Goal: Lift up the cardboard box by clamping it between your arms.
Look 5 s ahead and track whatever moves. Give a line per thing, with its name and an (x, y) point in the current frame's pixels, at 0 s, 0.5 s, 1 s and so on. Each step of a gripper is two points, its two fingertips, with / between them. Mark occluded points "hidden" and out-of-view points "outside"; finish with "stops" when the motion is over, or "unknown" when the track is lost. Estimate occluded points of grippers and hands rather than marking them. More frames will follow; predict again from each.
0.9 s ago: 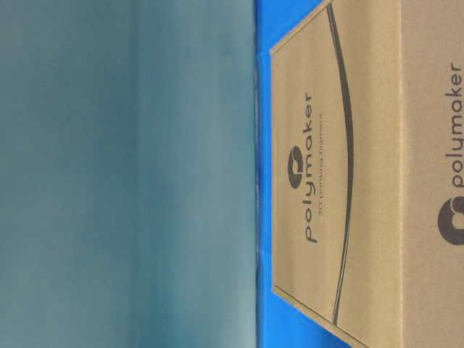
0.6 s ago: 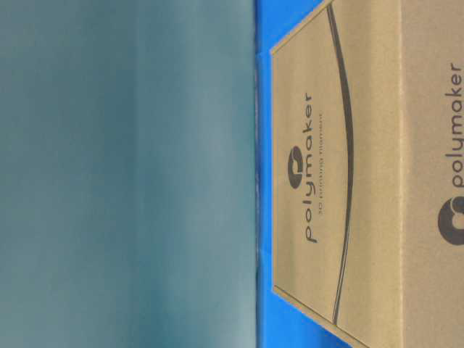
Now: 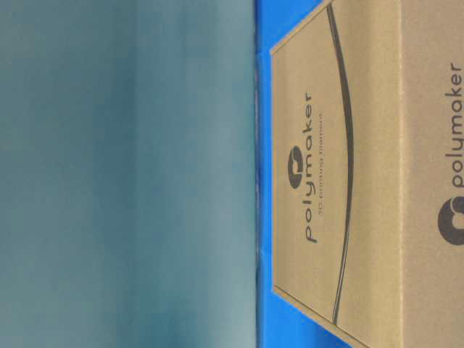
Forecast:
brown Polymaker cardboard box: (377, 173) (377, 173) (377, 173) (377, 173) (377, 173) (377, 173) (374, 173) (322, 172) (166, 170) hidden hidden
left gripper: outside outside outside outside (347, 335)/(368, 347) (340, 323)/(361, 342) (330, 319)/(351, 341) (265, 319)/(282, 343) outside outside outside
right gripper: outside outside outside outside outside (334, 23)/(354, 1) (331, 25)/(351, 3) (271, 22)/(286, 2) outside outside outside

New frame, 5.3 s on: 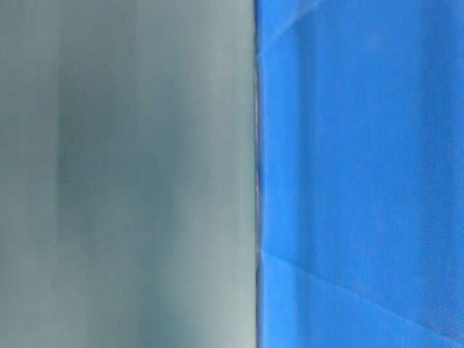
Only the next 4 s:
brown Polymaker cardboard box: hidden hidden (29, 170) (161, 173) (300, 173) (354, 175) (376, 175) (375, 172) (372, 170)
left gripper: outside outside outside (127, 322)/(130, 347) (236, 321)/(249, 345) (297, 323)/(314, 346) (329, 322)/(348, 344) (329, 319)/(351, 339) (328, 318)/(349, 337)
right gripper: outside outside outside (130, 10)/(135, 0) (240, 21)/(253, 0) (297, 27)/(314, 4) (328, 28)/(348, 5) (330, 23)/(350, 1) (327, 20)/(347, 0)

